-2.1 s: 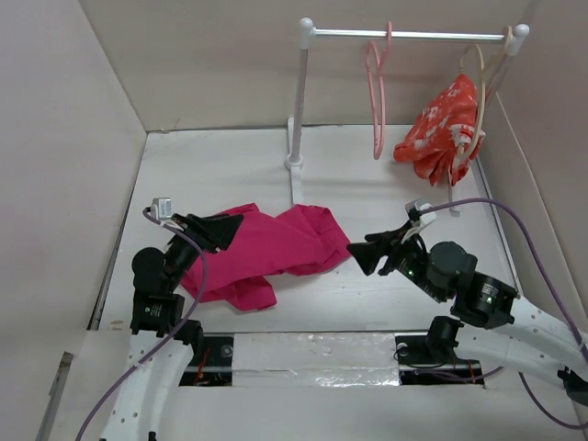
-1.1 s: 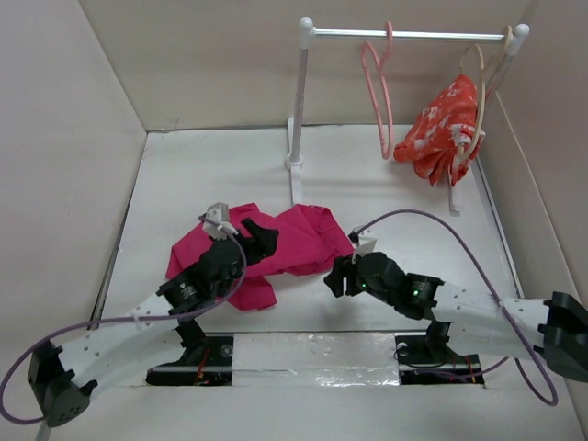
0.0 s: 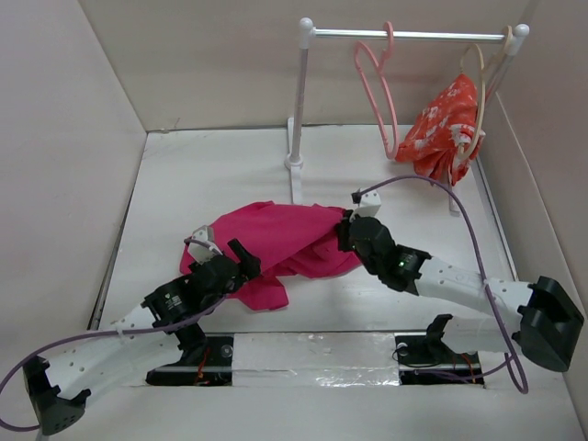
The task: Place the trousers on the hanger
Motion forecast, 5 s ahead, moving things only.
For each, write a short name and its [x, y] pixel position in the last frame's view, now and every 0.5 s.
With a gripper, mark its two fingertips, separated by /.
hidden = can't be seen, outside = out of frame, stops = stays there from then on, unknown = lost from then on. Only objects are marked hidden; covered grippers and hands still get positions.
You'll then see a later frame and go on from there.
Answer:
magenta trousers: [270, 249] [301, 250] [300, 249] [289, 251] [303, 261] [314, 259] [312, 259] [312, 259] [314, 258] [320, 255] [320, 255]
robot's left gripper: [231, 273]/[258, 260] [234, 282]/[263, 270] [256, 258]/[259, 257] [192, 188]/[194, 186] [225, 173]/[245, 161] [242, 222]/[263, 215] [242, 265]/[271, 257] [241, 270]/[265, 261] [241, 268]/[257, 262] [241, 273]/[255, 266] [243, 279]/[249, 276]
robot's right gripper: [337, 224]/[337, 224] [368, 228]/[368, 228] [361, 243]/[361, 243] [324, 275]/[324, 275] [377, 211]/[378, 211] [366, 233]/[366, 233] [344, 270]/[357, 269] [359, 252]/[359, 252] [387, 231]/[387, 231] [400, 225]/[400, 225] [404, 222]/[404, 222]

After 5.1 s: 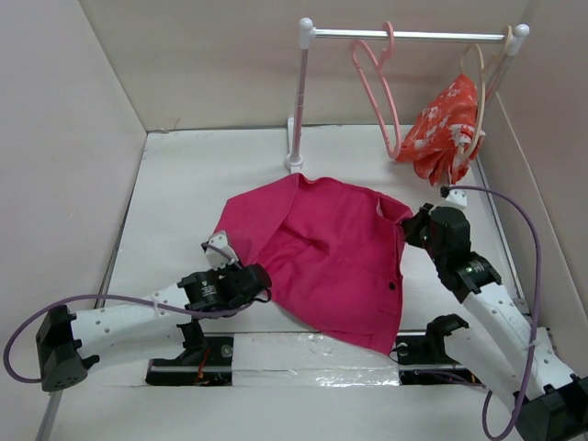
magenta trousers: [320, 255] [331, 247] [341, 239] [342, 233] [339, 229] [337, 227] [337, 227] [308, 231] [284, 239] [279, 244] [279, 244]
robot's left gripper: [243, 276]/[246, 275] [197, 205]/[200, 202] [163, 169]/[165, 166] [186, 167]/[210, 150] [247, 246]/[254, 243] [260, 275]/[279, 268] [280, 267]/[282, 266] [228, 226]/[231, 224] [235, 198]/[250, 195] [247, 226]/[267, 223] [278, 244]/[297, 245]
robot's right gripper: [405, 221]/[405, 221] [423, 214]/[423, 214] [453, 208]/[453, 208] [429, 180]/[449, 192] [348, 239]/[348, 239] [330, 264]/[330, 264] [329, 270]/[332, 269] [332, 267]/[334, 266] [336, 273]/[355, 271] [386, 245]/[406, 263] [396, 254]/[410, 270]

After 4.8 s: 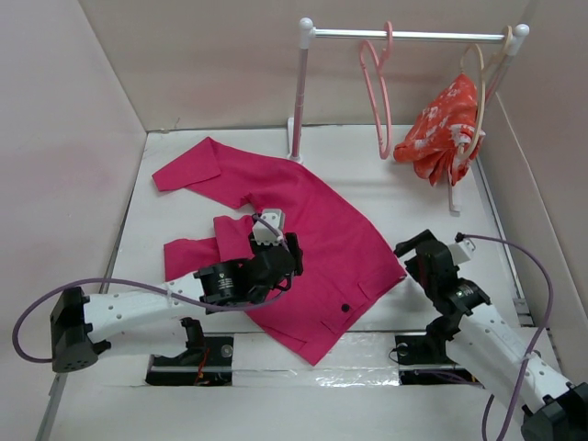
magenta trousers: [279, 244] [279, 244] [297, 239] [297, 238] [298, 238] [298, 238] [297, 239] [296, 244] stops
robot's left gripper: [280, 249]/[300, 250] [265, 241]/[283, 241] [259, 244]/[281, 245] [243, 237]/[266, 233] [223, 195]/[236, 185] [213, 198]/[224, 189] [215, 198]/[217, 196] [202, 228]/[218, 216] [205, 218]/[214, 212] [200, 212]/[212, 206] [196, 206]/[199, 205]
robot's right gripper: [399, 246]/[416, 266] [388, 268]/[396, 275] [425, 223]/[425, 223] [398, 225]/[398, 225] [334, 273]/[336, 273] [332, 275]/[335, 275] [337, 273]/[340, 272] [334, 260]/[338, 259] [336, 264]/[337, 264] stops

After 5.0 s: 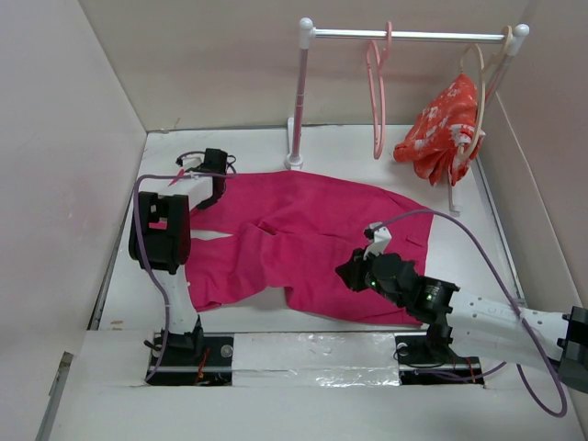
magenta trousers: [296, 245] [296, 245] [296, 244] [295, 244] [294, 243] [294, 243] [294, 243] [294, 243] [324, 245] [335, 246] [335, 246]
robot's left gripper: [198, 207]/[200, 206] [192, 196]/[199, 194] [200, 204]/[207, 202] [196, 202]/[198, 201] [124, 186]/[139, 176] [189, 149]/[205, 142] [200, 182]/[214, 176] [206, 181]/[219, 175] [217, 181]/[224, 178] [246, 185]/[256, 183] [226, 179]/[240, 178]
robot's right gripper: [336, 268]/[337, 268] [337, 268]/[339, 268] [337, 269]/[339, 268] [340, 267]/[341, 267] [348, 266]/[351, 265] [412, 233]/[418, 237] [434, 228]/[443, 243] [416, 227]/[424, 236] [443, 232]/[443, 232] [451, 204]/[466, 222] [383, 245]/[383, 245]

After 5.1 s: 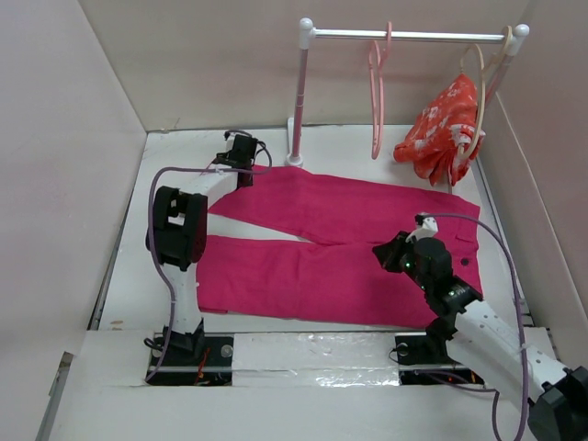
robot's left gripper: [227, 183]/[240, 182] [229, 183]/[241, 183] [228, 182]/[231, 182] [163, 160]/[169, 158] [167, 162]/[183, 154] [169, 148]/[181, 139] [165, 160]/[178, 154] [183, 168]/[197, 163] [227, 148]/[239, 143] [250, 206]/[265, 201] [236, 195]/[251, 189]
robot's right gripper: [373, 248]/[373, 248] [360, 255]/[360, 255] [361, 251]/[361, 251] [359, 254]/[359, 254] [322, 261]/[322, 261] [215, 305]/[226, 293] [200, 305]/[207, 297] [220, 285]/[220, 285] [299, 271]/[299, 271] [311, 294]/[320, 292] [276, 309]/[282, 305]

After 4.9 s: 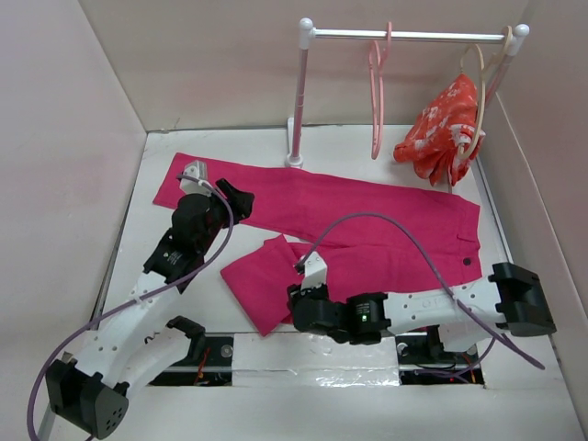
robot's left gripper: [237, 200]/[252, 195] [226, 195]/[242, 190] [227, 195]/[243, 189] [248, 200]/[264, 195] [269, 258]/[284, 256] [266, 270]/[281, 263] [269, 270]/[282, 261] [274, 266]/[285, 257] [273, 270]/[284, 261] [271, 260]/[277, 254] [265, 253]/[266, 251]
robot's right gripper: [288, 303]/[299, 297] [249, 323]/[260, 312] [253, 283]/[253, 283] [292, 271]/[303, 270] [304, 250]/[312, 249] [333, 263]/[333, 263] [329, 272]/[329, 272] [329, 278]/[329, 278] [329, 278]/[329, 278] [328, 281]/[328, 281] [331, 279]/[332, 278]

